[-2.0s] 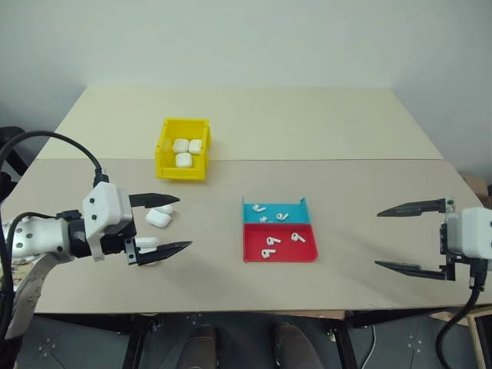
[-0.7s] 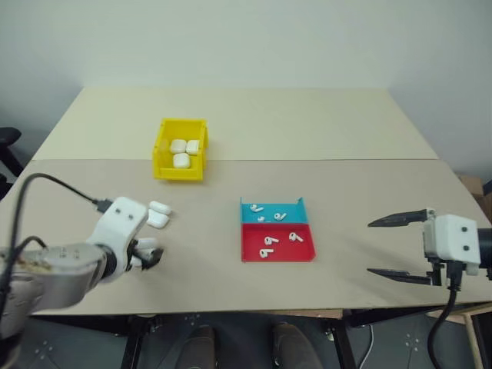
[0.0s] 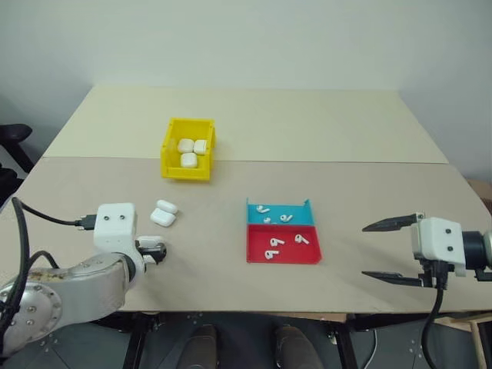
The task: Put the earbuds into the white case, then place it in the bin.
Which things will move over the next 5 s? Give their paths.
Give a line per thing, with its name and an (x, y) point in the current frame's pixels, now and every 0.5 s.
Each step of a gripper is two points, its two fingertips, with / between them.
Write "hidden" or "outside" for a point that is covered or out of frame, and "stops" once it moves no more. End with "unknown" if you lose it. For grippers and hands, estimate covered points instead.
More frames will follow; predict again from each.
white earbud case: (150, 251) (150, 251) (150, 251) (154, 248) (194, 170) (241, 203) (225, 226) (211, 244) (209, 245) stops
left gripper: (125, 248)/(165, 249) (135, 248)/(176, 250) (137, 249)/(177, 251) (138, 251)/(171, 252) (178, 169)/(212, 181) (230, 190)/(256, 219) (217, 211)/(239, 241) (206, 228)/(225, 258) (205, 230)/(222, 259) stops
right gripper: (362, 230)/(361, 272) (364, 233)/(361, 274) (365, 236)/(363, 278) (367, 235)/(364, 276) (366, 220)/(364, 261) (321, 215)/(327, 259) (291, 225)/(296, 258) (265, 234)/(270, 258) (263, 240)/(268, 259) (262, 244)/(268, 259) (263, 246)/(267, 258)

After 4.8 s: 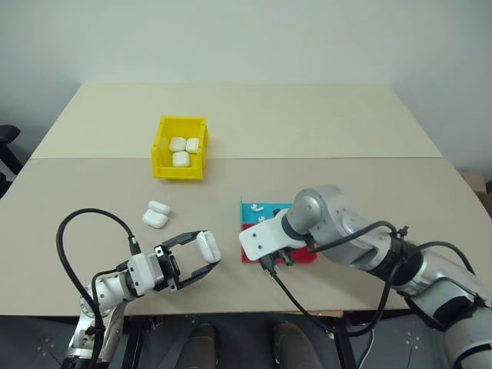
white earbud case: (208, 247) (208, 248) (209, 249) (221, 234) (237, 214) (247, 212) (249, 213) (250, 213) (233, 235) (224, 256) (227, 264)
white earbud: hidden hidden hidden (282, 198) (280, 172) (262, 167) (252, 186) (253, 199) (236, 225) (226, 246) (229, 254)
left gripper: (204, 231)/(221, 261) (205, 233)/(221, 261) (205, 234)/(221, 262) (215, 217)/(235, 250) (229, 198)/(254, 235) (239, 194)/(265, 237) (242, 195)/(267, 238) (243, 195)/(268, 237) (228, 218)/(247, 256) (221, 239)/(235, 274) (226, 246)/(238, 280)
right gripper: (263, 245)/(268, 258) (263, 248)/(267, 257) (264, 250)/(266, 256) (274, 215)/(273, 224) (276, 164)/(274, 178) (257, 157)/(254, 175) (248, 176)/(246, 193) (249, 182)/(246, 209) (277, 174)/(274, 201) (287, 181)/(291, 199) (274, 200)/(286, 213)

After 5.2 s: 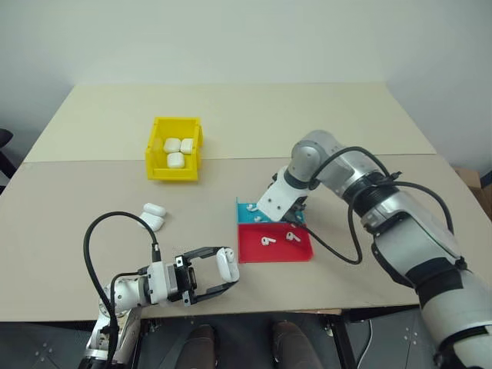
white earbud case: (228, 264) (229, 265) (230, 265) (231, 265) (231, 263) (241, 221) (272, 195) (271, 193) (274, 194) (275, 197) (298, 208)
white earbud: (230, 255) (231, 255) (232, 255) (232, 256) (233, 253) (242, 211) (274, 184) (274, 182) (278, 184) (277, 186) hidden
white earbud: hidden hidden hidden hidden hidden (284, 161) (317, 161) (283, 196) (285, 200) (283, 203) hidden
left gripper: (227, 248)/(239, 281) (228, 248)/(241, 281) (228, 248)/(241, 281) (229, 248)/(242, 281) (229, 246)/(241, 279) (234, 204)/(255, 238) (263, 180)/(287, 218) (262, 178)/(288, 216) (265, 179)/(291, 218) (266, 182)/(291, 218) (289, 191)/(311, 224)
right gripper: (269, 208)/(281, 219) (270, 210)/(280, 220) (272, 212)/(278, 219) (272, 213)/(278, 219) (273, 212)/(278, 218) (282, 157)/(281, 168) (317, 153)/(306, 171) (283, 188)/(276, 205) (287, 192)/(279, 209) (304, 188)/(298, 212) (279, 197)/(279, 201)

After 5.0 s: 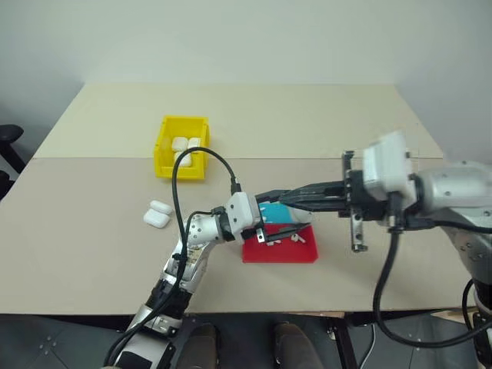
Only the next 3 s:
white earbud case: (298, 208) (297, 201) (274, 171) (190, 93) (186, 141) (182, 144) (181, 145)
left gripper: (289, 191)/(311, 224) (290, 184)/(309, 217) (265, 159)/(286, 185) (174, 94)/(204, 94) (172, 125)/(204, 126) (180, 151)/(204, 171) (181, 200)/(194, 238)
right gripper: (279, 197)/(279, 201) (286, 196)/(286, 200) (299, 178)/(299, 181) (314, 170)/(314, 173) (311, 186)/(311, 189) (331, 213)/(331, 216) (357, 231)/(357, 234)

